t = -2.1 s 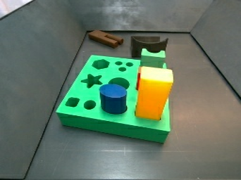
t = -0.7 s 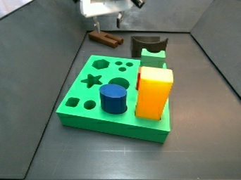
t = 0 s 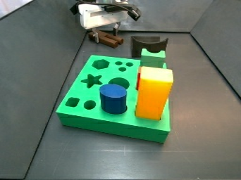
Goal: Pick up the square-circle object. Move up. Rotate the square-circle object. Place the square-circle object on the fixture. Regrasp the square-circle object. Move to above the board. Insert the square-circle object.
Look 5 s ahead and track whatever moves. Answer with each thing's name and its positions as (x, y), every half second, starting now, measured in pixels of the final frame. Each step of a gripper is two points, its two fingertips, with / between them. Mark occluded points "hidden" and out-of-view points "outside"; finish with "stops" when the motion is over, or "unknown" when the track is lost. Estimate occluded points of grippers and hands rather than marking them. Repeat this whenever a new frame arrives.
brown square-circle object: (106, 39) (106, 39) (105, 39) (104, 38) (104, 36) (103, 27) (108, 20) (108, 17) (106, 17) stops
gripper: (115, 37)/(99, 42) (114, 38)/(99, 42) (109, 40)/(102, 42) (107, 40)/(100, 42) (108, 38)/(100, 40) (107, 28)/(100, 30) (112, 22)/(104, 24) (112, 20)/(103, 21) stops

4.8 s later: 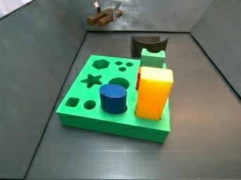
brown square-circle object: (105, 17) (106, 17) (106, 17) (106, 17) (106, 17) (107, 17) (108, 17) (107, 18) (107, 22) (107, 31) (108, 40)
gripper: (112, 21)/(104, 20) (111, 21)/(105, 19) (109, 22)/(106, 19) (108, 22)/(108, 19) (106, 22)/(110, 19) (104, 22)/(111, 19) (103, 21)/(112, 19) (103, 21)/(113, 20) (103, 20)/(113, 20) (103, 33)/(112, 33) (104, 43)/(112, 43)

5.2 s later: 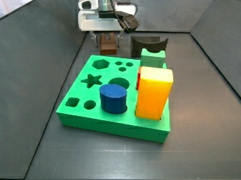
gripper: (100, 46)/(117, 46) (99, 39)/(119, 38) (98, 25)/(119, 24) (97, 25)/(118, 22) (99, 26)/(116, 21) (101, 28)/(114, 21) (105, 28)/(110, 20) (109, 28)/(107, 20) (112, 27)/(103, 21) (115, 27)/(101, 22) (118, 25)/(98, 23)

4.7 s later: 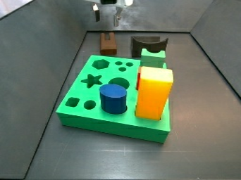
brown square-circle object: (108, 44) (108, 44) (108, 44) (108, 44) (108, 44) (107, 39) (107, 30) (107, 18) (107, 10) (107, 3) (117, 4)
gripper: (117, 26)/(100, 22) (118, 25)/(98, 23) (118, 24)/(97, 24) (118, 35)/(97, 35) (118, 45)/(98, 44) (113, 43)/(104, 43) (113, 33)/(104, 33) (113, 19)/(103, 20) (112, 5)/(102, 5) (115, 5)/(103, 4) (126, 8)/(114, 8)

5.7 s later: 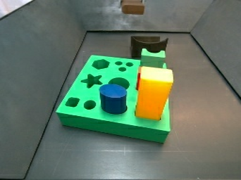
brown square-circle object: (132, 6) (144, 1) (151, 1) (151, 3) (151, 23) (151, 36) (151, 39) stops
gripper: (138, 9)/(127, 8) (149, 6)/(137, 6) (159, 5)/(147, 6) (159, 8)/(147, 9) (156, 29)/(145, 29) (155, 42)/(145, 42) (160, 43)/(141, 42) (165, 30)/(142, 29) (168, 13)/(142, 12) (154, 14)/(128, 13) (139, 14)/(114, 13)

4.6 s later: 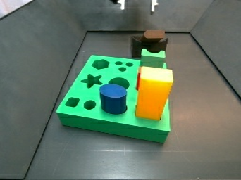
brown square-circle object: (151, 40) (151, 40) (151, 40) (151, 40) (151, 40) (151, 40) (151, 40) (151, 40) (151, 40) (152, 36) (152, 30)
gripper: (151, 14)/(126, 13) (134, 19)/(109, 18) (129, 40)/(106, 34) (127, 43)/(109, 33) (124, 44)/(113, 30) (122, 44)/(118, 27) (122, 44)/(122, 25) (131, 44)/(131, 25) (141, 45)/(140, 26) (148, 45)/(147, 26) (153, 35)/(152, 24)

